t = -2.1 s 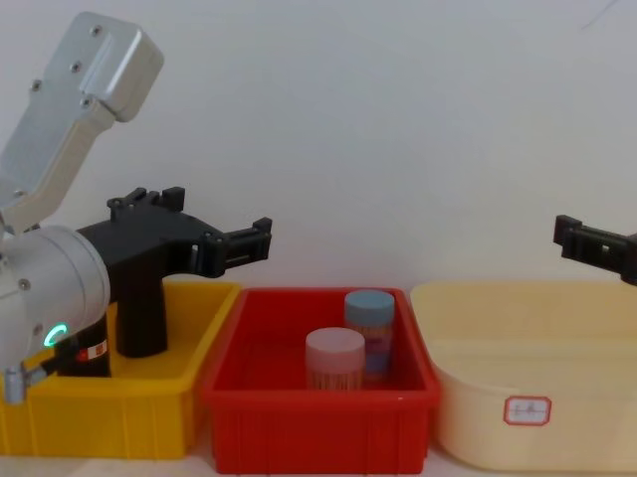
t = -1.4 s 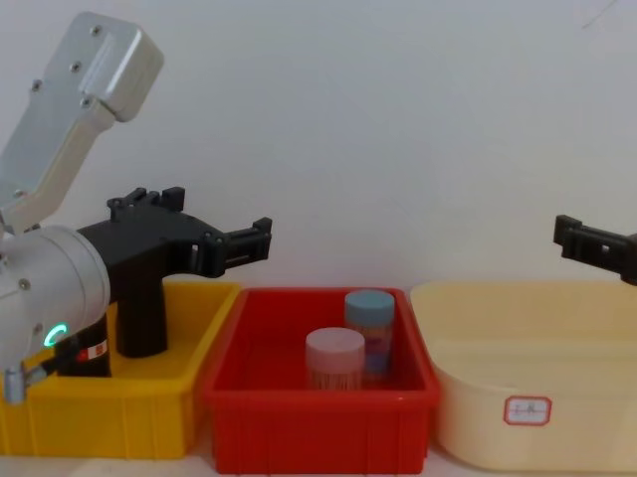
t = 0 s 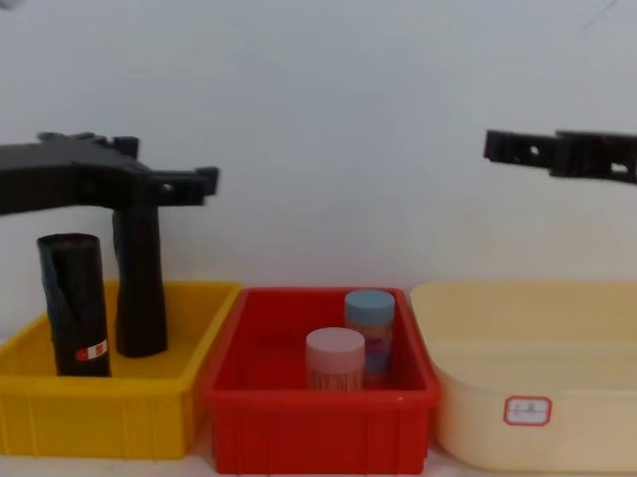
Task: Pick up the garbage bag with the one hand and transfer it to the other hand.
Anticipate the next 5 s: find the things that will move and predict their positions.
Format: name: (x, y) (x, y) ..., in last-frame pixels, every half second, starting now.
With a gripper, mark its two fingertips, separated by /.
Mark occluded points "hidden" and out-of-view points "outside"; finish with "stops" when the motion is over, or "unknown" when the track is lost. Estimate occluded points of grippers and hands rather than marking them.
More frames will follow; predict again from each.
left gripper: (210, 183)/(127, 150) (85, 169)/(10, 145) (10, 213)/(0, 189) (3, 235)/(0, 215) (50, 247)/(0, 236) (74, 250)/(17, 243) (89, 256)/(43, 251) (104, 277)/(83, 275) (99, 306)/(112, 299) (100, 321)/(122, 312) (105, 330)/(133, 323)
right gripper: (492, 145)/(561, 144) (435, 121)/(458, 117) (388, 139)/(398, 132) (362, 148)/(372, 142) (341, 156)/(351, 150) (330, 156)/(340, 150) (324, 154)/(334, 148) (327, 158)/(337, 152) (331, 170)/(342, 164) (342, 184)/(353, 179) (352, 198)/(364, 193)

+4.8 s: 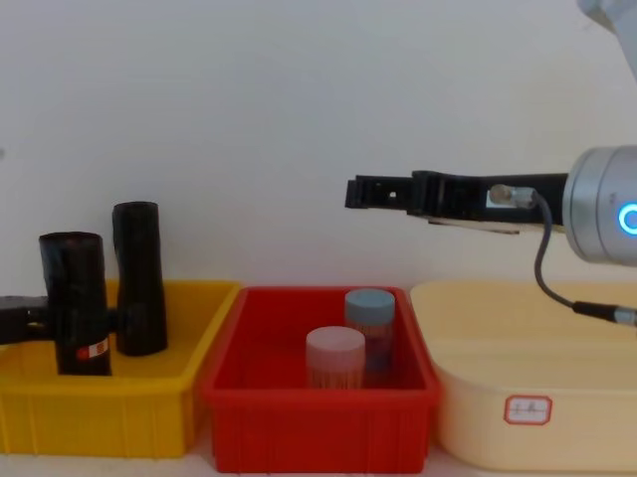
pink-lidded toothpick jar: (335, 371) (335, 371) (335, 371) (335, 371) (335, 371) (335, 371) (335, 371) (335, 371) (338, 354) (342, 333) (376, 296)
left gripper: (104, 326)/(135, 317) (108, 336)/(129, 331) (104, 339)/(118, 333) (100, 340)/(113, 333) stops
right gripper: (350, 194)/(361, 189) (355, 204)/(367, 199) (352, 207)/(364, 202) (334, 239)/(344, 234) (312, 288)/(319, 283) (297, 312)/(304, 308) (294, 336)/(298, 331) (295, 348)/(298, 343) (301, 328)/(304, 323) (308, 301)/(310, 296) (344, 261)/(346, 256)

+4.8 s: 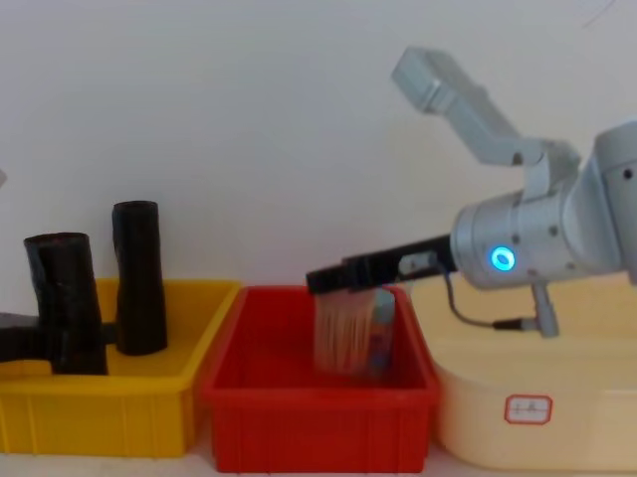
black garbage bag roll with label: (70, 322) (70, 322) (70, 322) (70, 321) (71, 320) (100, 257) (148, 154) (245, 110) (338, 141) (367, 175) (380, 207)
pink-lidded toothpick jar: (344, 320) (424, 261) (505, 202) (507, 249) (490, 322) (492, 353) (507, 355) stops
left gripper: (99, 341)/(112, 333) (99, 341)/(112, 333) (99, 341)/(112, 333) (100, 339)/(113, 331) (101, 338)/(114, 330) (130, 271)/(142, 266) (177, 162)/(189, 160) (272, 116)/(286, 117) (363, 147)/(376, 150) (391, 184)/(404, 186) (404, 217)/(416, 218)
right gripper: (313, 284)/(314, 279) (392, 226)/(395, 221) (472, 168)/(477, 164) (489, 199)/(495, 195) (492, 253)/(498, 250) (492, 276)/(498, 273) (492, 278)/(498, 275) (457, 225)/(466, 222) (425, 176)/(438, 175) (410, 157)/(413, 157) (398, 145)/(388, 145)

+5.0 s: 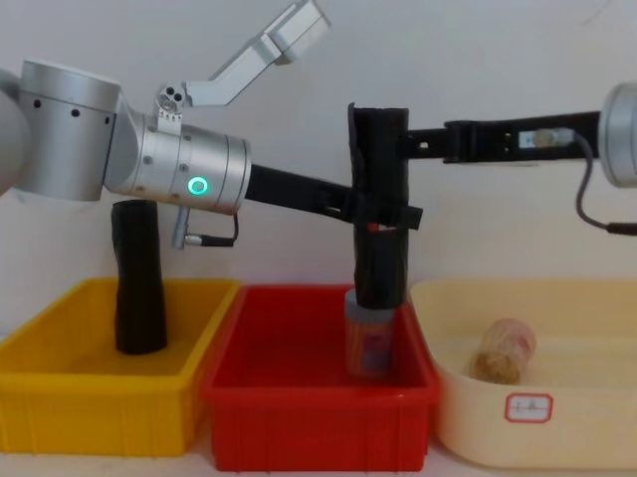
black garbage bag roll with label: (380, 207) (382, 212) (382, 214) (381, 215) (378, 217) (374, 217) (373, 217) (372, 217) (375, 215) (387, 206) (456, 199)
left gripper: (404, 217)/(416, 218) (407, 222)/(419, 223) (408, 224)/(421, 225) (407, 225)/(420, 227) (404, 228)/(417, 229) (400, 228)/(413, 229) (399, 228)/(412, 229) (398, 228)/(411, 229) (405, 230)/(412, 229) (423, 235)/(409, 231) (423, 235)/(409, 231)
right gripper: (398, 145)/(388, 145) (355, 137)/(362, 132) (333, 136)/(347, 131) (337, 144)/(340, 141) (348, 155)/(333, 155) (335, 155)/(320, 156) (336, 154)/(322, 154) (337, 152)/(324, 152) (340, 150)/(327, 151) (353, 142)/(338, 143) (421, 137)/(406, 138)

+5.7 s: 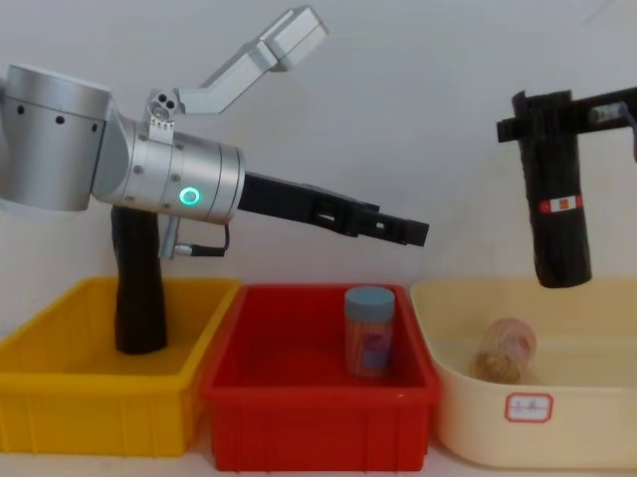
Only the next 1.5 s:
black garbage bag roll with label: (552, 189) (552, 265) (555, 312) (558, 313)
right gripper: (517, 129)/(502, 131) (510, 138)/(509, 136) (506, 144)/(514, 140) (508, 144)/(516, 140)

